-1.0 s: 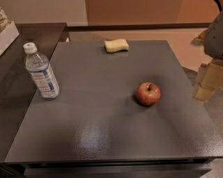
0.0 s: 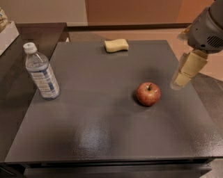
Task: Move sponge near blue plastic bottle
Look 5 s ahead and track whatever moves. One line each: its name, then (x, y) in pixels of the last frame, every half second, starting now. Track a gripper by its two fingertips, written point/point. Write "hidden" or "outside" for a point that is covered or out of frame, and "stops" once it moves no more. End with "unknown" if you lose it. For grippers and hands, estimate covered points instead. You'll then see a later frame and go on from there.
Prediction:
yellow sponge: (116, 46) (116, 46) (116, 46) (116, 46) (116, 46) (116, 46) (116, 46) (116, 46) (114, 47) (111, 47) (108, 47)
robot gripper: (175, 87)/(179, 37) (159, 72)/(169, 31) (143, 62)/(159, 29) (131, 56)/(149, 29) (121, 52)/(139, 31) (116, 52)/(132, 34) (111, 53)/(126, 37) (111, 53)/(121, 40) (111, 51)/(116, 43) (109, 50)/(113, 43) (107, 50)/(110, 43)

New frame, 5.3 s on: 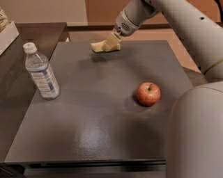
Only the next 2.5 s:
yellow sponge: (106, 47) (96, 56) (86, 67) (80, 75) (79, 78) (79, 81)
robot gripper: (105, 49)/(108, 42) (96, 59)/(99, 51) (86, 70)/(89, 62) (81, 77)/(82, 69) (78, 79)/(78, 72) (76, 83)/(78, 68)

